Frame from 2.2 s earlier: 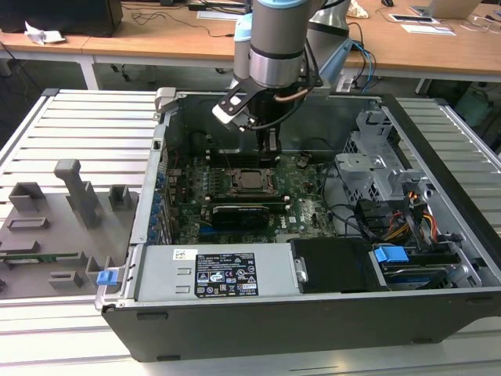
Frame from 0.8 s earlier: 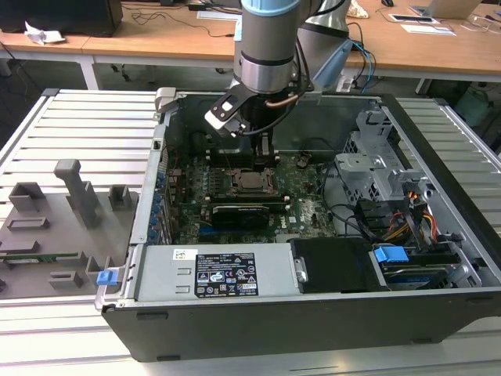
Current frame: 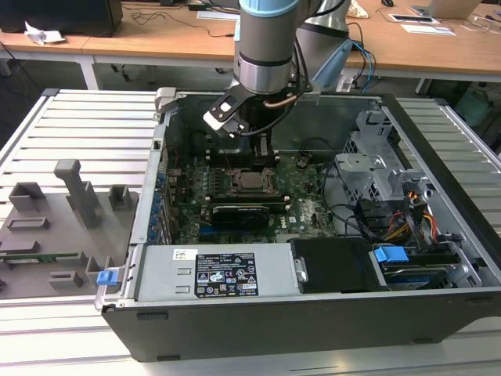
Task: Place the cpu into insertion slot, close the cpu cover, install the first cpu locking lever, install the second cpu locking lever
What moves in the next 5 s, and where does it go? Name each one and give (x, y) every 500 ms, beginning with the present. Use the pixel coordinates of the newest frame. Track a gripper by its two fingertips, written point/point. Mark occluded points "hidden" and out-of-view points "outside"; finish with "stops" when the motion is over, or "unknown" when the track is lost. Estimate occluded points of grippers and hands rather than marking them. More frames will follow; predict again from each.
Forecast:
gripper: (256, 172)/(256, 172) (254, 174)/(254, 174) (253, 175)/(253, 175) (250, 176)/(250, 176) (244, 179)/(244, 178) (242, 182)/(242, 182) (244, 181)/(244, 181) (246, 178)/(246, 177) (249, 178)/(249, 177) stops

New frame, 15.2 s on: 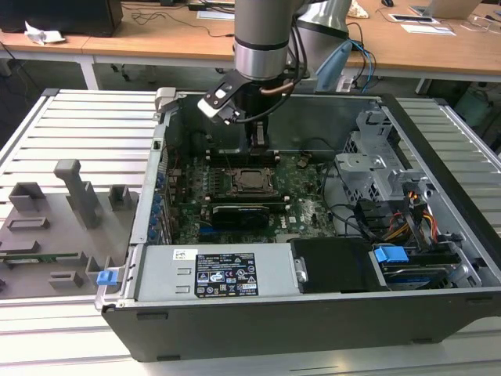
gripper: (253, 163)/(253, 163) (253, 162)/(253, 162) (254, 161)/(253, 161) (254, 160)/(254, 159) (254, 158)/(254, 158) (254, 157)/(254, 157) (254, 156)/(254, 156) (254, 155)/(254, 155) stops

